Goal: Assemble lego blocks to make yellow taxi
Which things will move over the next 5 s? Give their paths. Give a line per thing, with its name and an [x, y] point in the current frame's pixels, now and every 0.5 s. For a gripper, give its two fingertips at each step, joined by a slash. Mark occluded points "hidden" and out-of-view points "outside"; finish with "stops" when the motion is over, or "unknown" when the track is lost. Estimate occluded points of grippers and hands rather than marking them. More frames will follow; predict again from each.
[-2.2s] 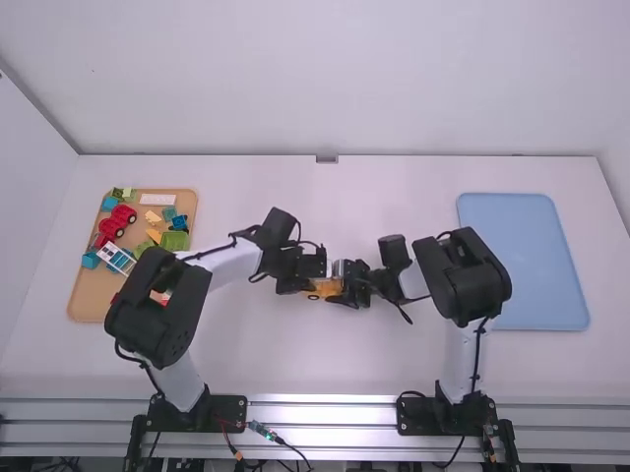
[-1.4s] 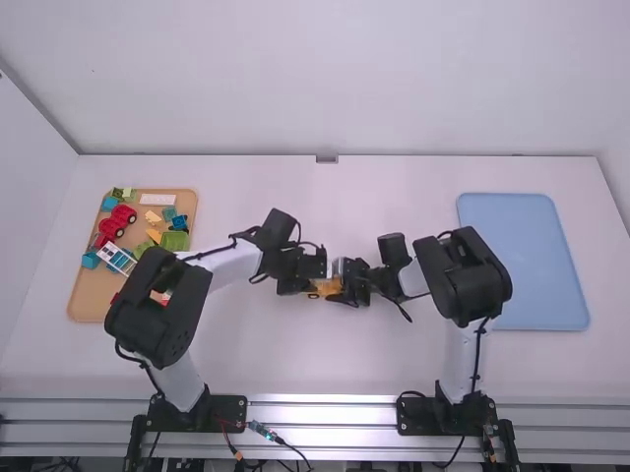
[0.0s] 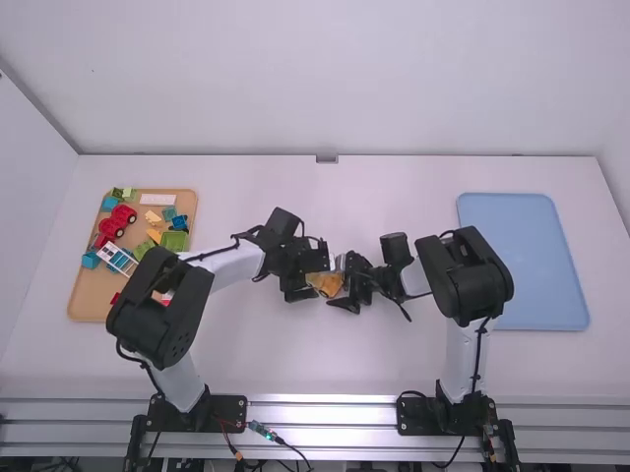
robot's left gripper: [313, 259]/[317, 295] [308, 246]/[311, 284] [304, 240]/[309, 279] [304, 242]/[308, 281] [304, 243]/[308, 281] [304, 243]/[308, 281] [303, 248]/[306, 287] [309, 259]/[305, 299] [312, 262]/[313, 301] [313, 264]/[316, 302] [317, 269]/[319, 303]
robot's right gripper: [328, 303]/[331, 268] [330, 303]/[342, 269] [328, 302]/[347, 270] [315, 300]/[334, 270] [309, 289]/[324, 265] [319, 293]/[332, 269] [318, 290]/[324, 272] [323, 299]/[327, 279] [324, 298]/[327, 277] stops

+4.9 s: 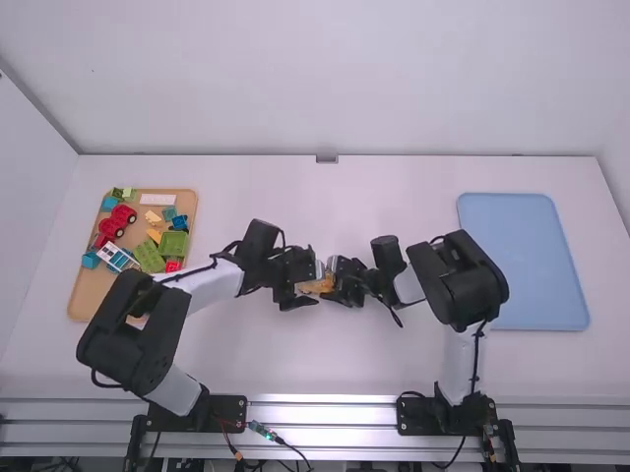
robot's left gripper: [314, 266]/[317, 301] [315, 268]/[318, 297] [313, 270]/[317, 297] [315, 271]/[318, 296] [314, 276]/[317, 298] [315, 280]/[317, 297] [315, 280]/[317, 293] [316, 280]/[317, 291] [316, 276]/[317, 286] [309, 269]/[309, 279] [310, 281]/[310, 292]

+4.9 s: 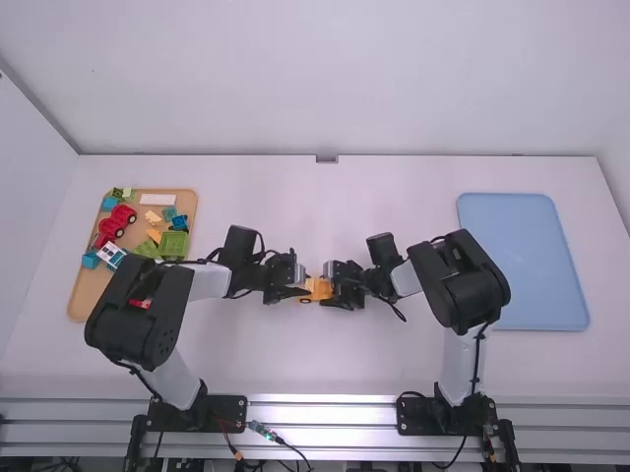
robot's left gripper: [310, 280]/[310, 291] [312, 283]/[312, 294] [313, 284]/[313, 295] [312, 281]/[312, 292] [308, 280]/[308, 291] [311, 283]/[310, 294] [313, 282]/[313, 293] [313, 282]/[313, 293] [311, 281]/[312, 291] [310, 281]/[311, 292] [307, 259]/[310, 296]

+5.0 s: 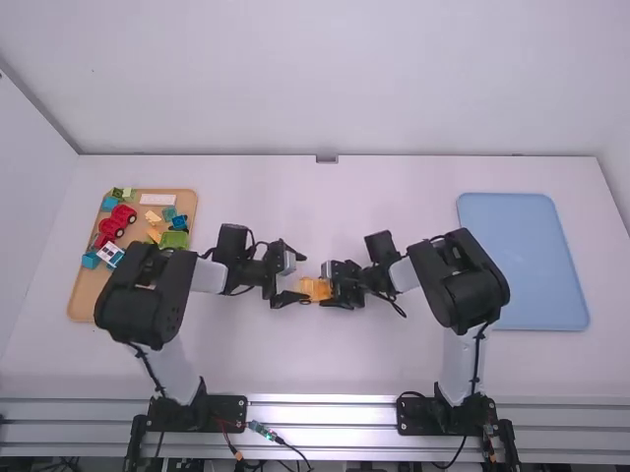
robot's left gripper: [307, 259]/[310, 296] [312, 277]/[312, 277] [313, 280]/[313, 280] [311, 288]/[311, 288] [312, 288]/[312, 288] [289, 260]/[289, 260] [241, 230]/[249, 234] [205, 221]/[242, 230] [156, 196]/[198, 191] [139, 200]/[176, 188] [141, 202]/[174, 183]
robot's right gripper: [322, 303]/[321, 282] [322, 302]/[321, 282] [322, 302]/[321, 282] [322, 303]/[321, 282] [322, 302]/[321, 282] [322, 302]/[321, 282] [322, 302]/[321, 282] [323, 309]/[323, 273] [339, 299]/[348, 265] [355, 286]/[370, 254] [356, 276]/[369, 241]

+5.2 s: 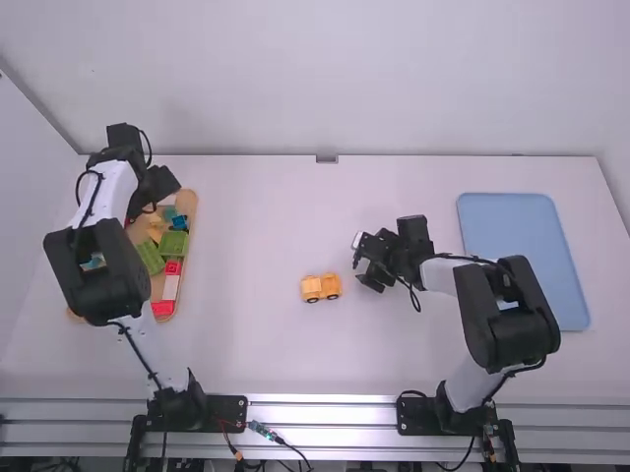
robot's left gripper: [141, 210]/[170, 190] [135, 233]/[160, 213] [134, 222]/[158, 203] [137, 217]/[161, 200] [142, 220]/[164, 204] [143, 223]/[162, 209] [143, 222]/[160, 209] [148, 228]/[163, 217] [149, 227]/[162, 217] [153, 227]/[162, 219] [155, 224]/[160, 219]

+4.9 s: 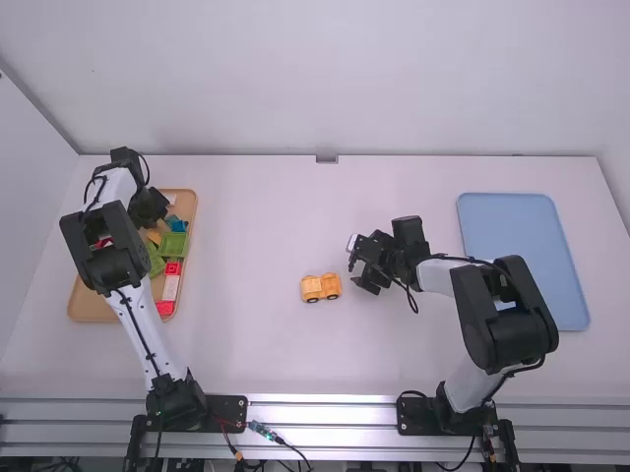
robot's left gripper: [154, 225]/[161, 219] [155, 222]/[160, 218] [149, 192]/[155, 188] [247, 179]/[255, 180] [280, 254]/[285, 261] [286, 259]/[290, 266] [294, 248]/[298, 256] [296, 246]/[299, 254] [300, 248]/[304, 256] [303, 244]/[307, 252] [301, 241]/[305, 249]
robot's right gripper: [351, 278]/[363, 243] [350, 274]/[363, 239] [348, 254]/[368, 226] [343, 232]/[364, 207] [335, 243]/[345, 222] [305, 260]/[315, 240] [304, 253]/[312, 241] [302, 252]/[311, 241] [299, 253]/[304, 245] stops

